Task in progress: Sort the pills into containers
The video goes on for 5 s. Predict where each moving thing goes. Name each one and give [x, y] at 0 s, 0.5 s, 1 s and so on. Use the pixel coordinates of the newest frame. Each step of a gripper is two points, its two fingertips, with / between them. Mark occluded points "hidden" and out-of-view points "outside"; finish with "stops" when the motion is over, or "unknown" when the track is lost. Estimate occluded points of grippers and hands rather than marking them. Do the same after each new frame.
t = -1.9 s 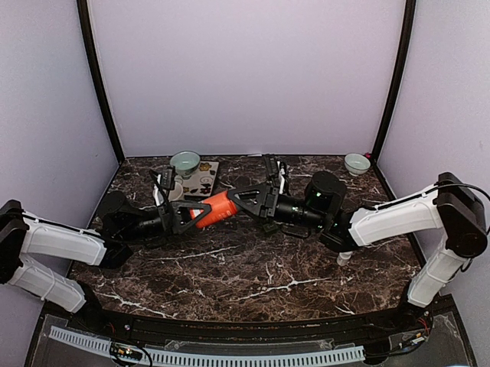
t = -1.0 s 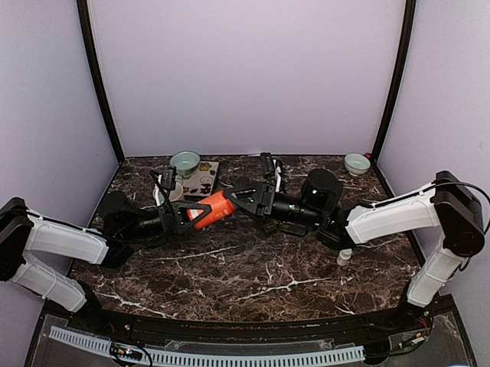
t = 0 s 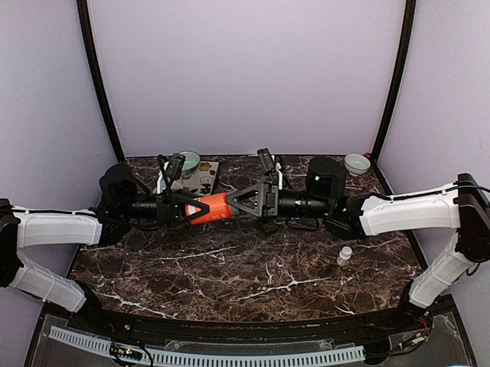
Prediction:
robot's left gripper: [211, 205]/[207, 209] [214, 205]/[210, 209] [214, 203]/[208, 207] [213, 203]/[202, 203] [212, 205]/[201, 203] [211, 202]/[200, 201] [211, 201]/[201, 202] [212, 197]/[205, 201] stops
robot's right gripper: [228, 199]/[233, 202] [229, 203]/[234, 206] [228, 205]/[233, 206] [224, 212]/[232, 199] [224, 216]/[232, 196] [228, 219]/[241, 192] [242, 220]/[257, 195] [249, 185]/[262, 186] [237, 186]/[246, 195] [232, 194]/[240, 204] [229, 199]/[236, 206]

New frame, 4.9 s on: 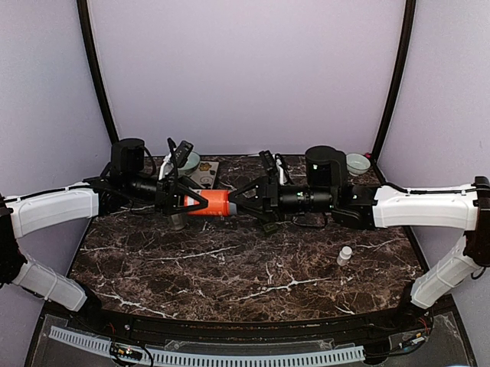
orange pill bottle: [208, 202] [210, 199] [208, 195] [209, 193] [209, 192] [208, 196] [212, 195] [213, 198] [214, 195] stops
grey bottle cap: [233, 203] [234, 200] [233, 196] [234, 195] [234, 194] [234, 199] [238, 197] [238, 199] [239, 197] stops
robot's left gripper: [211, 198]/[206, 204] [213, 196]/[206, 199] [213, 195]/[204, 194] [214, 194]/[205, 192] [214, 192]/[204, 191] [213, 195]/[202, 195] [216, 193]/[207, 195] [216, 194]/[209, 198] [216, 192]/[209, 197] stops
robot's right gripper: [230, 199]/[236, 206] [231, 203]/[238, 199] [230, 205]/[239, 188] [231, 206]/[241, 186] [232, 207]/[243, 184] [241, 212]/[255, 188] [257, 186]/[274, 180] [251, 177]/[260, 188] [242, 181]/[248, 195] [238, 182]/[244, 197] [235, 187]/[240, 198]

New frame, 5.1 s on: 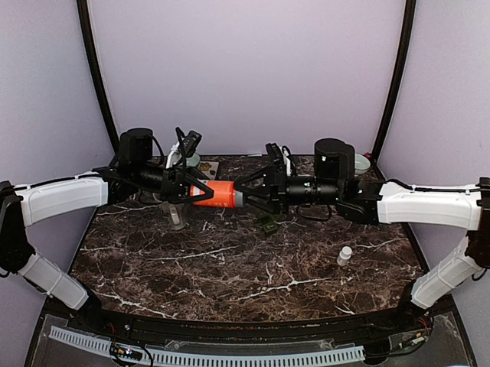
robot's right gripper: [235, 188]/[240, 197] [236, 192]/[243, 188] [239, 194]/[245, 180] [237, 196]/[245, 179] [238, 202]/[247, 181] [239, 206]/[249, 183] [238, 207]/[251, 181] [238, 208]/[251, 180] [239, 209]/[251, 182] [239, 210]/[251, 182] [239, 214]/[252, 186]

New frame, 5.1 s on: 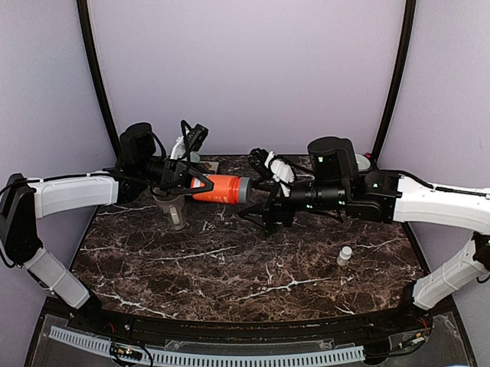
orange pill bottle: [217, 188] [218, 188] [218, 188] [218, 188] [218, 187] [218, 187] [218, 187] [218, 188] [218, 188] [222, 186] [228, 187]
grey bottle cap: [244, 190] [244, 190] [245, 190] [245, 190] [245, 189] [245, 189] [245, 189] [244, 190] [243, 190] [251, 188] [266, 184]
robot's right gripper: [239, 214]/[252, 186] [246, 216]/[260, 194] [258, 204]/[271, 204] [265, 182]/[270, 198] [257, 173]/[261, 193] [250, 173]/[255, 194] [244, 174]/[249, 195] [238, 179]/[243, 194] [236, 185]/[241, 194] [244, 190]/[251, 185] [256, 187]/[261, 180]

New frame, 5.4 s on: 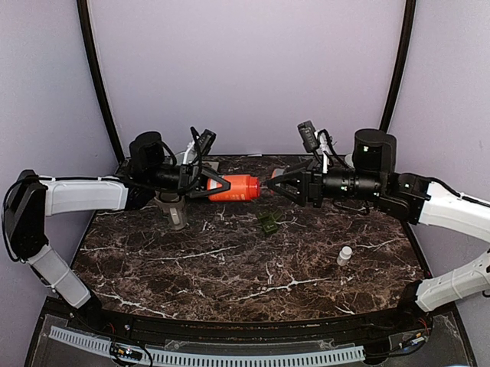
orange pill bottle: [233, 187] [238, 196] [244, 210] [246, 215] [250, 216] [252, 217] [252, 218] [252, 218] [252, 217] [252, 217] [249, 206]
grey bottle cap: [278, 180] [298, 182] [307, 191] [311, 192] [312, 192] [312, 193] [312, 193] [312, 194] [311, 195] [309, 196] [307, 197]
robot's left gripper: [234, 186]/[228, 186] [237, 196]/[237, 197] [240, 207]/[244, 207] [242, 215]/[247, 215] [246, 215]/[251, 215] [247, 215]/[253, 215] [246, 217]/[253, 217] [246, 217]/[253, 216] [245, 217]/[252, 216] [246, 214]/[253, 214] [246, 207]/[250, 207]
robot's right gripper: [269, 183]/[276, 176] [289, 183]/[299, 177] [298, 193]/[308, 187] [300, 193]/[311, 188] [301, 193]/[311, 188] [302, 195]/[312, 190] [302, 194]/[313, 190] [302, 194]/[313, 190] [301, 195]/[311, 191] [299, 197]/[310, 193] [298, 200]/[308, 194]

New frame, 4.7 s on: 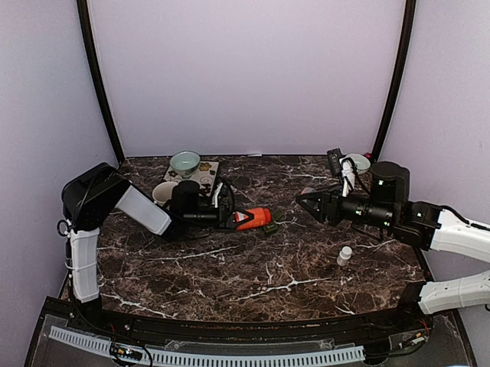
orange pill bottle: [252, 218] [247, 199] [238, 209] [234, 204] [232, 201] [231, 202] [230, 202] stops
grey bottle cap: [308, 196] [307, 197] [291, 191] [278, 199] [270, 202] [265, 202] [260, 202] [258, 202] [258, 202] [256, 202] [252, 203]
robot's left gripper: [246, 217]/[252, 216] [244, 198]/[245, 199] [239, 208]/[234, 209] [235, 199]/[225, 199] stops
robot's right gripper: [298, 198]/[309, 193] [297, 200]/[306, 193] [281, 196]/[289, 185] [267, 211]/[275, 198] [257, 210]/[265, 197] [252, 209]/[260, 196] [250, 209]/[257, 195] [248, 209]/[256, 195] [248, 208]/[256, 195] [247, 208]/[256, 195] [243, 209]/[251, 196]

